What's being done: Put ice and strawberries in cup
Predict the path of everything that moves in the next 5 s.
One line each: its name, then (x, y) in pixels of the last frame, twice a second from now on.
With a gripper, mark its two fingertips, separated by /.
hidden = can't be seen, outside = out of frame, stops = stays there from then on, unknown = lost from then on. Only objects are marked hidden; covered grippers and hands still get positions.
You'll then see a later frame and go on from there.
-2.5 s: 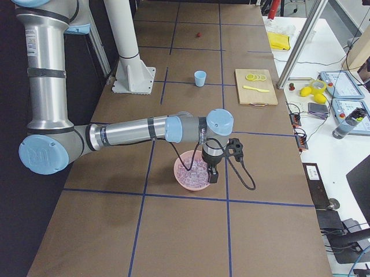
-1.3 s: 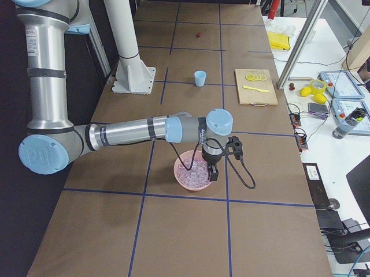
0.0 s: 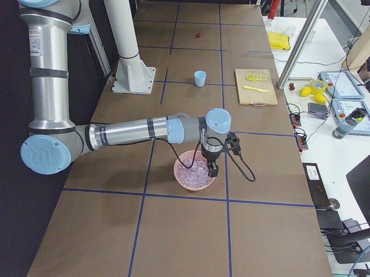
clear ice cube: (197, 181) (197, 181) (197, 181) (197, 181) (197, 181) (197, 181) (197, 181) (197, 178) (197, 176) (197, 171) (197, 157)
left gripper: (213, 177)/(212, 174) (209, 177)/(208, 174) (204, 178)/(203, 175) (200, 179)/(199, 176) (199, 181)/(198, 177) (198, 182)/(197, 178) (197, 182)/(196, 179) (197, 180)/(196, 177) (197, 178)/(196, 175) (197, 173)/(196, 170) (197, 159)/(196, 156)

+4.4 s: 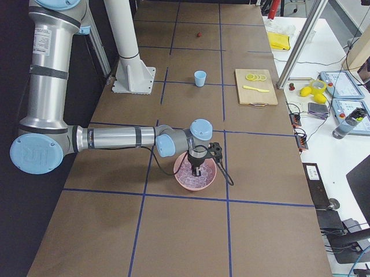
clear ice cube: (197, 174) (197, 163) (200, 131) (205, 95) hidden hidden hidden hidden hidden hidden hidden
left gripper: (197, 176)/(196, 173) (197, 166)/(195, 163) (200, 133)/(199, 130) (205, 97)/(204, 94) (205, 82)/(204, 79) (202, 79)/(201, 77) (200, 77)/(198, 74) (200, 84)/(198, 82) (201, 100)/(200, 97) (200, 122)/(199, 119) (195, 155)/(195, 151)

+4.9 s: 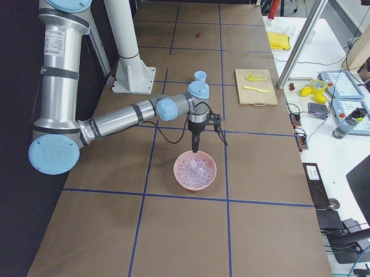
clear ice cube: (193, 170) (193, 170) (193, 170) (193, 170) (193, 170) (193, 170) (193, 169) (194, 165) (194, 147) (195, 123) (197, 98)
left gripper: (195, 153)/(195, 149) (194, 163)/(195, 160) (194, 171)/(194, 167) (193, 171)/(193, 168) (193, 171)/(193, 168) (193, 171)/(193, 168) (193, 171)/(193, 168) (193, 166)/(194, 163) (193, 149)/(193, 146) (194, 125)/(195, 122) (196, 100)/(196, 98)

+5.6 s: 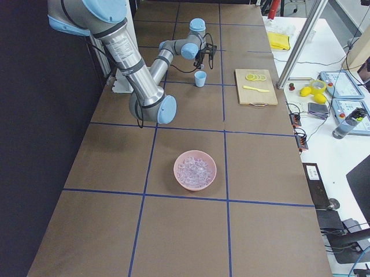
left gripper: (199, 69)/(198, 66) (199, 71)/(198, 69) (199, 74)/(198, 72) (200, 83)/(199, 80) (202, 112)/(201, 109) (203, 143)/(203, 139) (205, 173)/(205, 170) (204, 179)/(204, 176) (202, 179)/(202, 176) (201, 178)/(201, 175) (201, 176)/(201, 173)

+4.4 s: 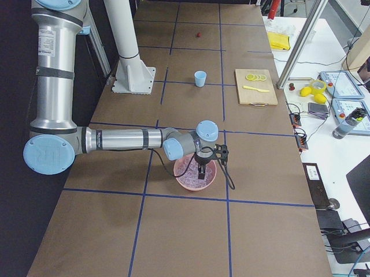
clear ice cube: (201, 177) (201, 175) (201, 172) (202, 155) (205, 121) (203, 102) (201, 88) (198, 74) hidden hidden hidden
left gripper: (201, 179)/(201, 176) (201, 177)/(201, 174) (201, 174)/(201, 171) (202, 157)/(202, 154) (205, 122)/(204, 120) (203, 104)/(202, 101) (201, 89)/(199, 87) (198, 75)/(196, 73) (199, 72)/(196, 70) (200, 74)/(197, 72) (200, 100)/(198, 97)

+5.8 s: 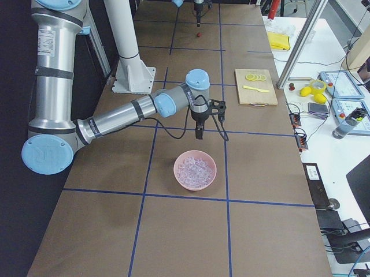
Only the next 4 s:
red strawberry: (198, 35) (198, 35) (198, 35) (198, 35) (198, 35) (198, 35) (199, 36) (200, 52) (200, 65)
left gripper: (199, 139)/(199, 136) (201, 151)/(201, 148) stops
right gripper: (198, 27)/(198, 25) (199, 33)/(199, 31) (199, 35)/(199, 33) (199, 36)/(199, 34) (199, 37)/(199, 35) (199, 37)/(199, 35) (199, 38)/(199, 36) (200, 53)/(200, 51) (200, 67)/(200, 65)

